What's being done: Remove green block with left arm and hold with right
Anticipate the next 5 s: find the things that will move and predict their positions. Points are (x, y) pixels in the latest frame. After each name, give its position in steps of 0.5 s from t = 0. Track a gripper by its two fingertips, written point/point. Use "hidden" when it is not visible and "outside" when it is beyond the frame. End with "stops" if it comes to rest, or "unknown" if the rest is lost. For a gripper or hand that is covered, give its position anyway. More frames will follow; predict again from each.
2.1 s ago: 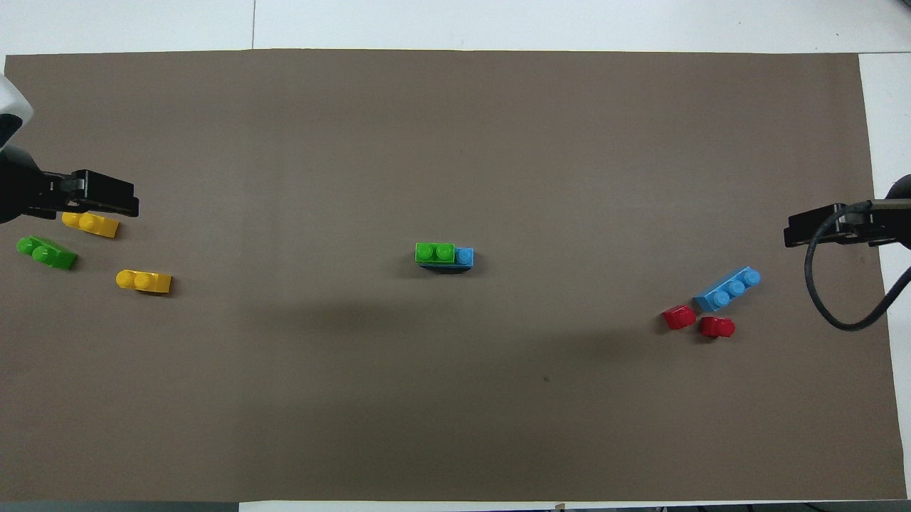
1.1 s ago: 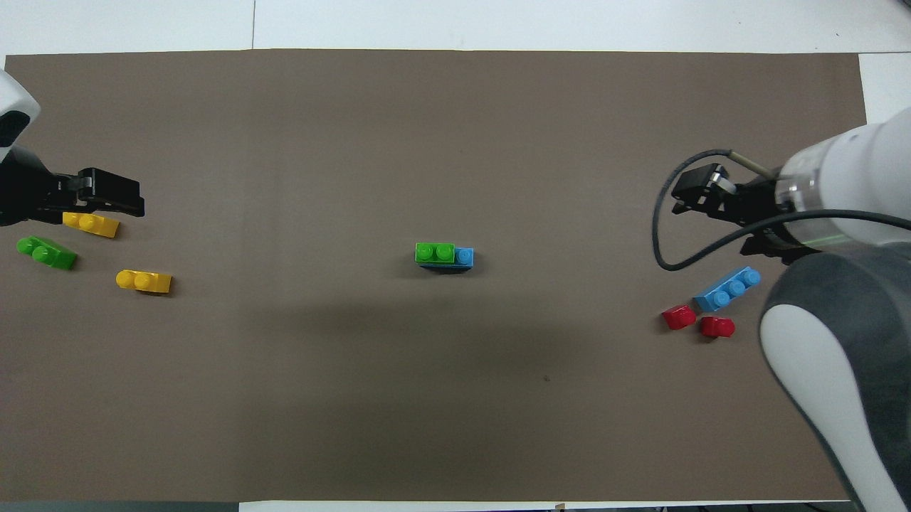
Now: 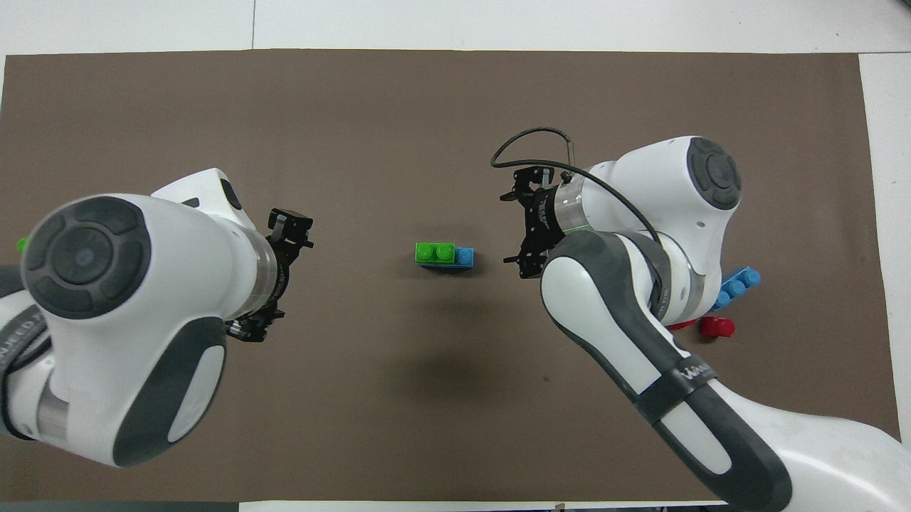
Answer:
green toy block: (436, 253) (435, 253) (435, 249) (433, 239) (434, 239) (434, 240) hidden hidden (382, 232) (273, 229) (176, 228)
blue toy block: (447, 259) (447, 258) (445, 253) (443, 243) (443, 242) (441, 244) (437, 245) (436, 242) (438, 238) (568, 208) (687, 222)
robot's left gripper: (301, 242)/(273, 305) (384, 240)/(385, 301) (412, 236)/(419, 292) (422, 228)/(431, 281) (422, 226)/(431, 278) (424, 222)/(431, 271) (424, 232)/(426, 251) (422, 229)/(423, 249) (376, 219)/(378, 242) (266, 213)/(262, 237) (172, 211)/(161, 234)
robot's right gripper: (509, 257)/(506, 201) (475, 270)/(472, 218) (465, 267)/(463, 224) (460, 251)/(461, 233) (460, 251)/(461, 233) (457, 253)/(458, 235) (454, 255)/(455, 237) (453, 253)/(454, 235) (458, 247)/(458, 229) (599, 208)/(593, 189) (710, 227)/(704, 209)

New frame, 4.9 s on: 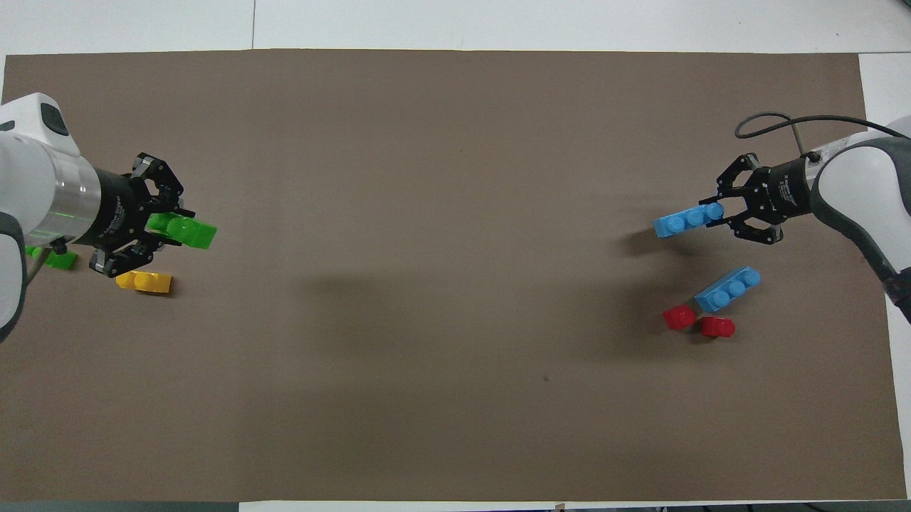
green toy block: (182, 229) (139, 220) (141, 205) (162, 197) (171, 196) stops
blue toy block: (689, 219) (675, 238) (670, 247) stops
robot's left gripper: (183, 212)/(173, 235) (143, 202)/(130, 223) (144, 188)/(133, 206) (163, 182)/(158, 200) (167, 183)/(160, 200) (170, 168)/(147, 209) (160, 157)/(125, 196) (151, 160)/(95, 189) (135, 174)/(64, 195) (118, 172)/(46, 195) (114, 177)/(39, 200)
robot's right gripper: (709, 223)/(702, 204) (693, 240)/(687, 223) (688, 254)/(681, 232) (730, 249)/(704, 203) (809, 238)/(750, 209) (858, 232)/(781, 223) (861, 226)/(785, 218) (869, 226)/(793, 217) (871, 225)/(794, 216) (880, 221)/(801, 218) (880, 221)/(801, 218)

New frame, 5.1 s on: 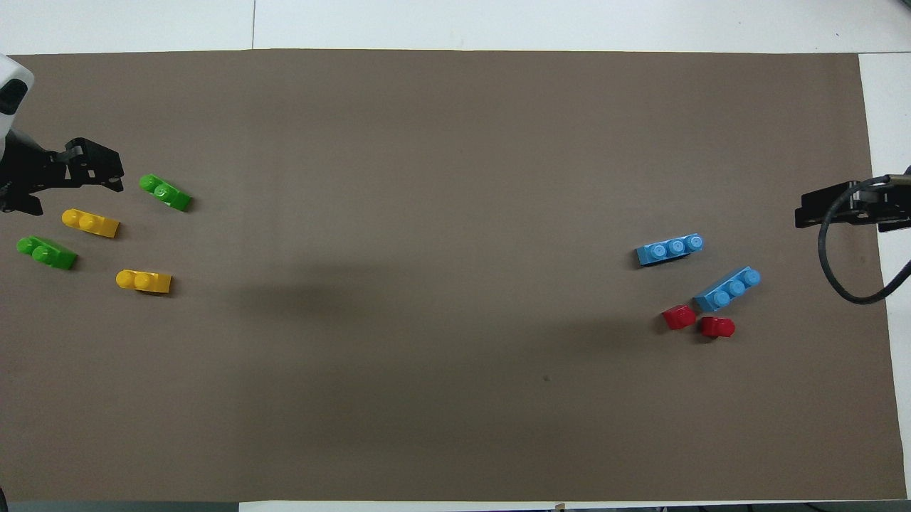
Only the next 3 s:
robot's left gripper: (111, 183)/(35, 205) (82, 202)/outside (77, 239)/outside (95, 247)/(14, 259) (99, 242)/(19, 253) (102, 233)/(22, 244) (101, 232)/(20, 242)

